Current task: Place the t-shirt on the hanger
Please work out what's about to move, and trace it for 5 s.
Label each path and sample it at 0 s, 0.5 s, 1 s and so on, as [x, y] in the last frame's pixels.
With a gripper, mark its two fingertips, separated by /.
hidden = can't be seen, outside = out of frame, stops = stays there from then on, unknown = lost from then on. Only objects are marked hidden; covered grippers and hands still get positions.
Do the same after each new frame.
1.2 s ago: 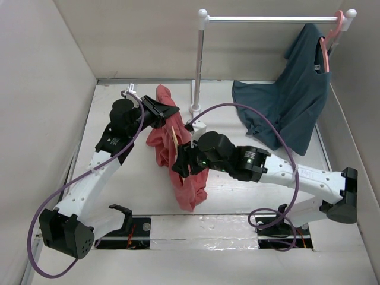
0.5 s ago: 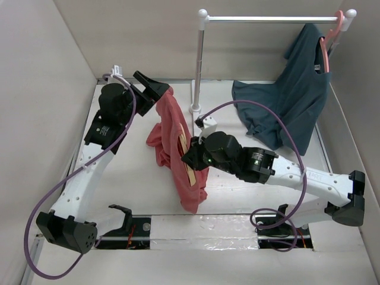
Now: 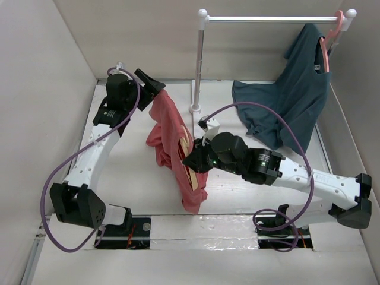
red t-shirt: [176, 151] [177, 150] [176, 146] [183, 142] [205, 134] [232, 122] [251, 110] [263, 99] [266, 96] [269, 97] [273, 101]
wooden hanger: [188, 156] [190, 157] [192, 153] [199, 129] [228, 91] [268, 67] [292, 51] [309, 40] [312, 39] [313, 41] [314, 43]
robot's left gripper: [154, 95]/[162, 85] [160, 86]/[160, 86] [155, 76]/[155, 76] [150, 61]/[150, 61] [157, 86]/[160, 85] [156, 107]/[156, 107] [155, 125]/[157, 126] [158, 126]/[161, 126] [160, 126]/[163, 126] [162, 125]/[167, 125] [156, 112]/[176, 112]
robot's right gripper: [184, 159]/[186, 158] [187, 160]/[189, 159] [190, 164]/[192, 163] [198, 145]/[200, 144] [227, 109]/[229, 109] [269, 85]/[271, 86] [289, 58]/[291, 60] [304, 47]/[305, 49] [306, 49]/[307, 50] [303, 49]/[310, 56] [306, 48]/[325, 58]

